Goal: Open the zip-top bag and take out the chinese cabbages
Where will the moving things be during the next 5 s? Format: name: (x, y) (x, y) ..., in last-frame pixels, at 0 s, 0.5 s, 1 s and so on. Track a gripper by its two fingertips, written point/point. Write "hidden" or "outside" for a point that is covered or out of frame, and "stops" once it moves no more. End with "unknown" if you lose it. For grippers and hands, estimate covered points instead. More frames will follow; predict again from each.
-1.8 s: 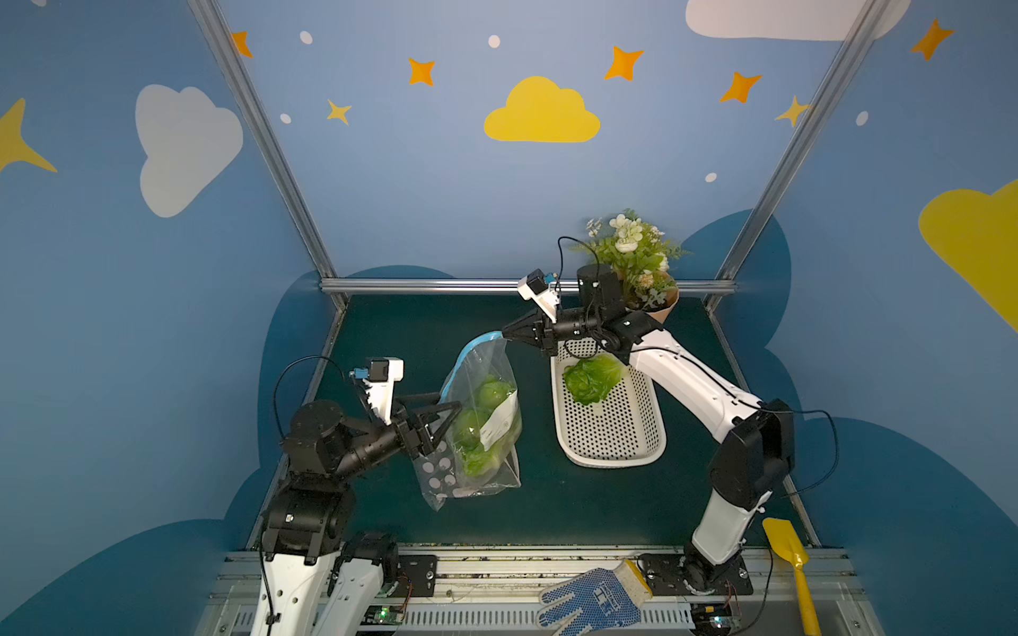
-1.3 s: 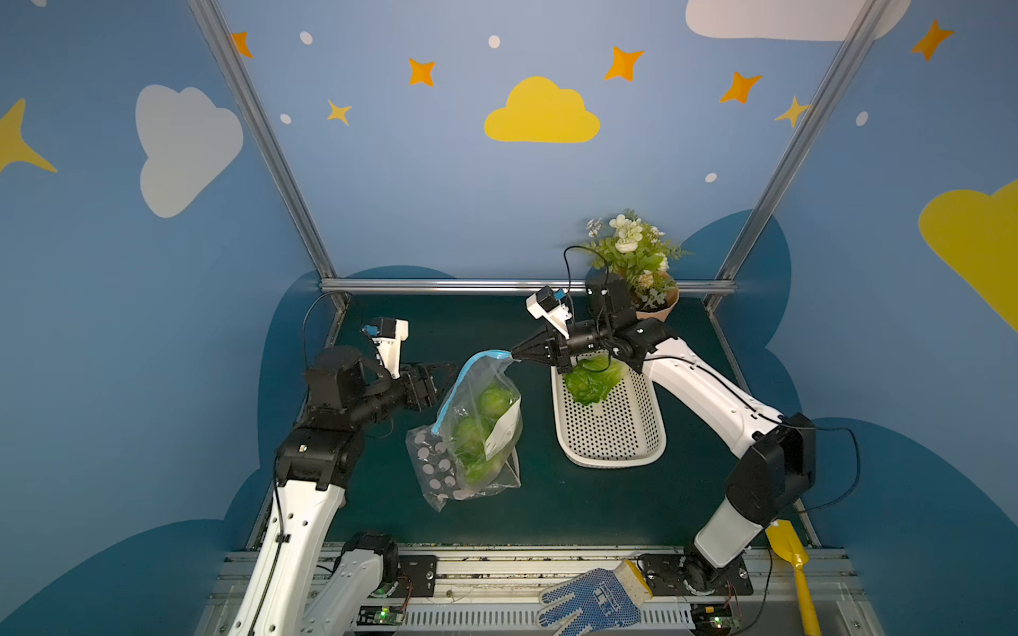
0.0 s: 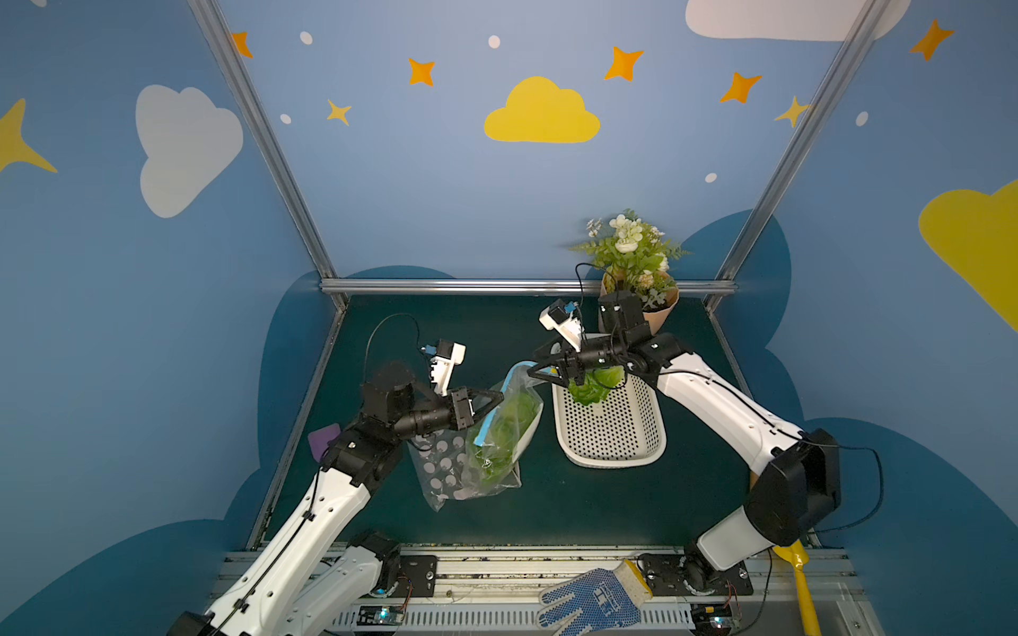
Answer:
clear zip-top bag with blue seal: (504, 426) (525, 440) (536, 452) stops
large chinese cabbage: (498, 450) (511, 460) (520, 466) stops
small chinese cabbage: (515, 418) (523, 437) (533, 444) stops
left gripper: (503, 393)/(501, 401) (550, 402)/(550, 410) (577, 409)/(577, 415) (587, 420)/(587, 426) (583, 424)/(583, 430) (580, 428)/(580, 434) (573, 423)/(573, 429) (565, 411)/(565, 416) (574, 413)/(574, 418) stops
right gripper: (528, 367)/(530, 375) (565, 375)/(573, 388) (604, 418)/(616, 439) (590, 434)/(603, 455) (586, 421)/(593, 434) (585, 419)/(588, 427) (578, 425)/(581, 433) (589, 423)/(592, 431) (606, 408)/(609, 414) (607, 401)/(610, 407) (606, 397)/(608, 404)

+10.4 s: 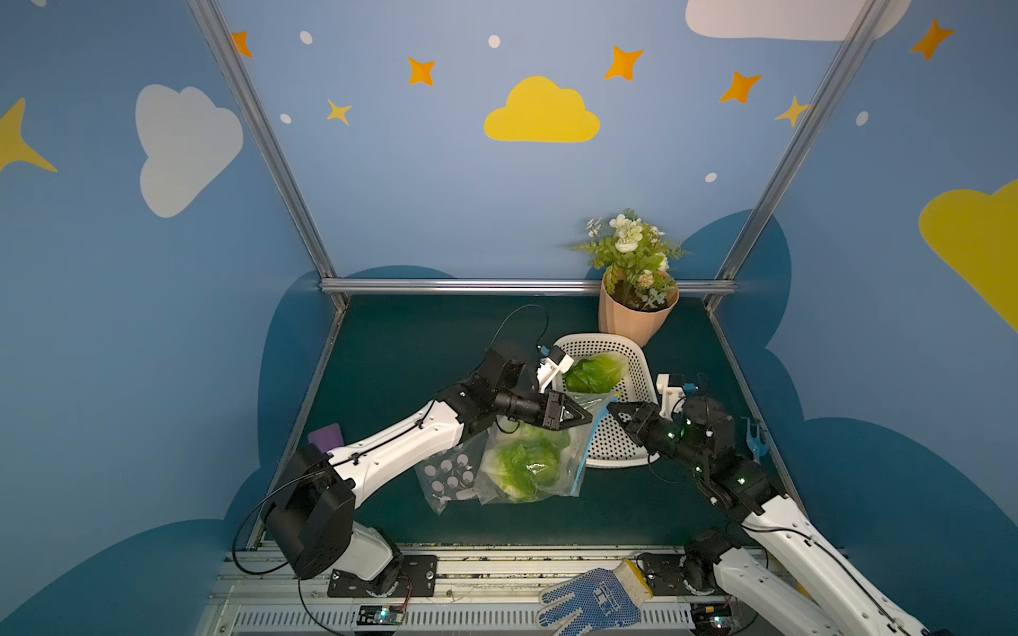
clear zip-top bag with blue seal: (539, 450) (539, 450) (541, 434) (527, 426) (525, 425) (524, 423) (510, 400) (491, 374) (466, 394) (477, 406) (483, 407)
large chinese cabbage: (522, 469) (522, 469) (528, 458) (520, 454) (519, 453) (517, 450) (509, 424) (489, 389) (458, 424) (469, 434) (469, 436)
small chinese cabbage: (534, 440) (534, 440) (533, 421) (522, 416) (519, 414) (516, 412) (507, 390) (486, 362) (458, 389) (470, 397) (471, 398)
left gripper: (593, 415)/(592, 420) (593, 418)/(592, 423) (574, 388)/(574, 393) (560, 375)/(560, 380) (551, 370)/(551, 374) (531, 365)/(531, 370) (492, 342)/(492, 346) (469, 321)/(469, 326) (464, 330)/(464, 335) (487, 340)/(487, 345) (507, 343)/(507, 347)
right gripper: (608, 404)/(609, 409) (604, 404)/(606, 409) (590, 369)/(592, 374) (555, 358)/(557, 362) (543, 358)/(545, 362) (542, 359)/(543, 364) (531, 342)/(532, 347) (507, 324)/(508, 329) (492, 338)/(494, 343) (507, 353)/(510, 360) (529, 352)/(532, 361)

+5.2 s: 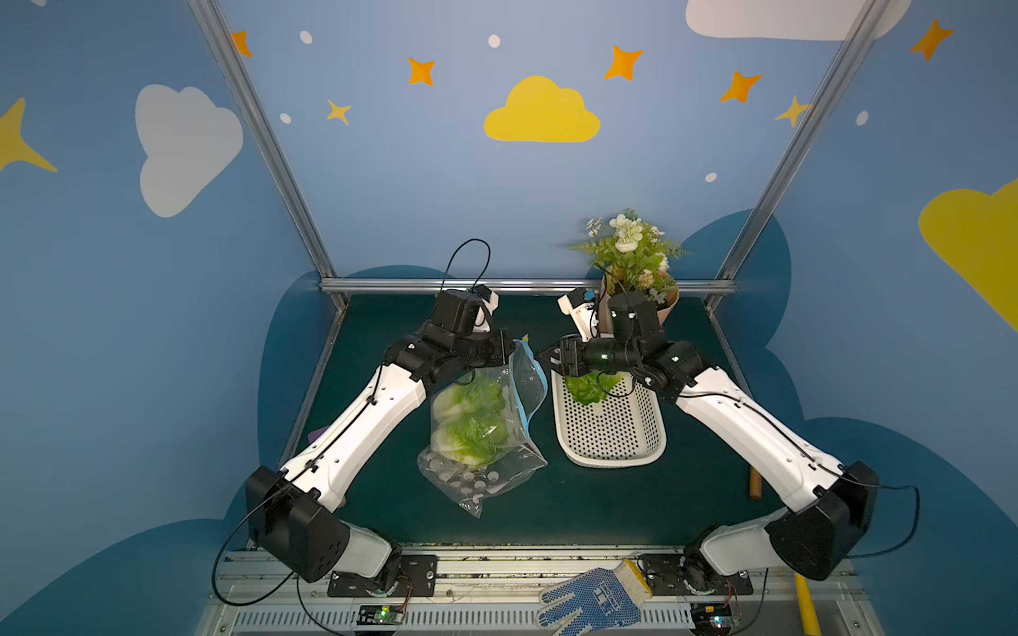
large chinese cabbage: (469, 437) (470, 437) (473, 436) (479, 437) (480, 438) (483, 439) (477, 432) (468, 422) (459, 412) stops
small chinese cabbage: (471, 399) (471, 399) (472, 399) (477, 398) (480, 397) (483, 397) (478, 391) (470, 382) (462, 373) stops
left gripper: (514, 343)/(514, 348) (520, 338)/(520, 345) (502, 333)/(503, 345) (451, 373)/(454, 384) (445, 409)/(448, 419) (452, 411)/(454, 418) (450, 399)/(451, 404) (444, 381)/(445, 386) (438, 364)/(438, 368) (434, 357)/(434, 361) (440, 355)/(440, 359)
right gripper: (536, 351)/(539, 361) (516, 376)/(521, 383) (515, 381)/(517, 386) (524, 379)/(525, 384) (534, 385)/(535, 389) (538, 385)/(540, 390) (538, 386)/(539, 390) (535, 387)/(537, 392) (533, 388)/(535, 393) (533, 398)/(534, 403) (533, 404)/(534, 408)

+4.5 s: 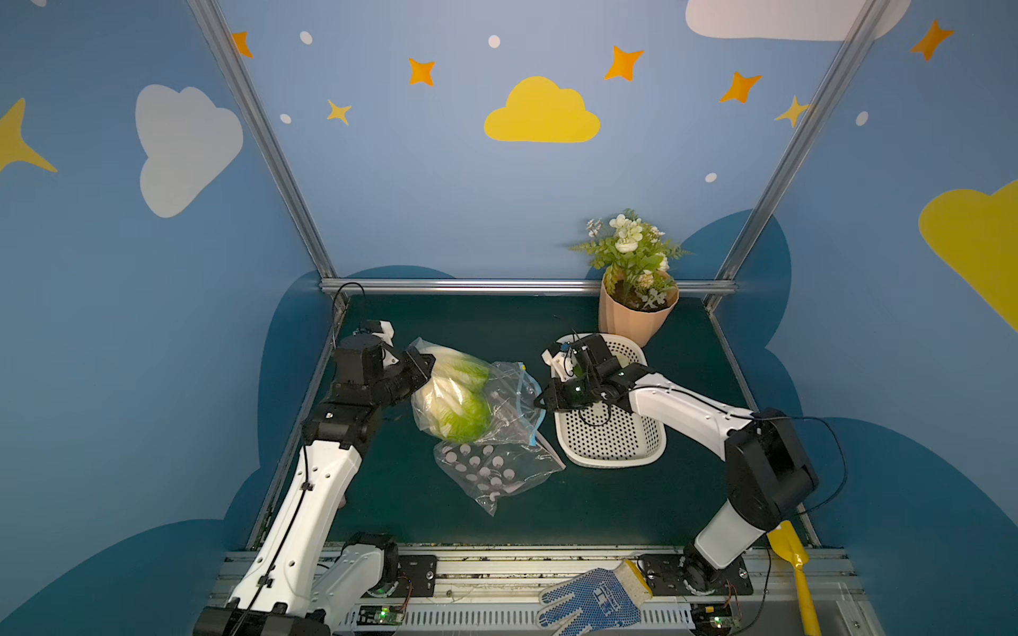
clear zip-top bag with blue seal: (474, 396) (476, 396) (480, 398) (482, 395) (483, 397) (483, 409) (476, 412) (473, 412) (471, 412) (466, 413) (462, 415)
small chinese cabbage: (456, 369) (458, 369) (463, 374) (466, 370) (466, 372) (469, 387) stops
left gripper: (434, 356)/(434, 361) (441, 355)/(441, 359) (451, 356)/(451, 361) (450, 353)/(450, 357) (434, 357)/(434, 362) (425, 379)/(425, 384) (422, 378)/(422, 383) (423, 377)/(423, 382) (425, 378)/(425, 383) stops
right gripper: (533, 399)/(534, 404) (533, 404)/(534, 409) (534, 403)/(535, 408) (537, 396)/(539, 401) (541, 392)/(543, 397) (539, 395)/(542, 401) (531, 392)/(536, 401) (531, 388)/(535, 400) (526, 390)/(530, 404) (509, 399)/(514, 415) (497, 405)/(501, 421)

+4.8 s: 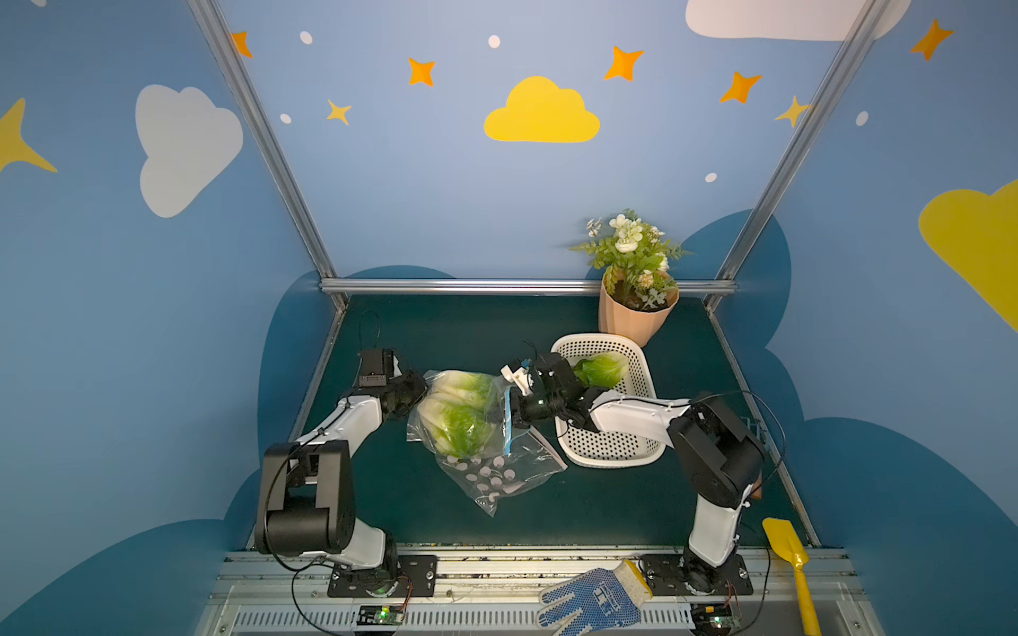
large chinese cabbage: (455, 426) (454, 427) (452, 427) (456, 426) (461, 426) (476, 417) (490, 407) (515, 404) (563, 400) (612, 405) (611, 425)
left gripper: (426, 385)/(426, 390) (426, 388)/(426, 393) (427, 391)/(427, 396) (434, 391)/(434, 396) (431, 393)/(431, 397) (416, 387)/(416, 392) (404, 380)/(404, 385) stops
right gripper: (498, 404)/(503, 420) (494, 407)/(499, 423) (487, 406)/(492, 422) (483, 404)/(487, 419) (489, 408)/(490, 415) (500, 403)/(501, 409) (507, 397)/(508, 404) (528, 396)/(529, 402) (568, 389)/(569, 395) (614, 393)/(616, 399) (612, 405)/(616, 412)

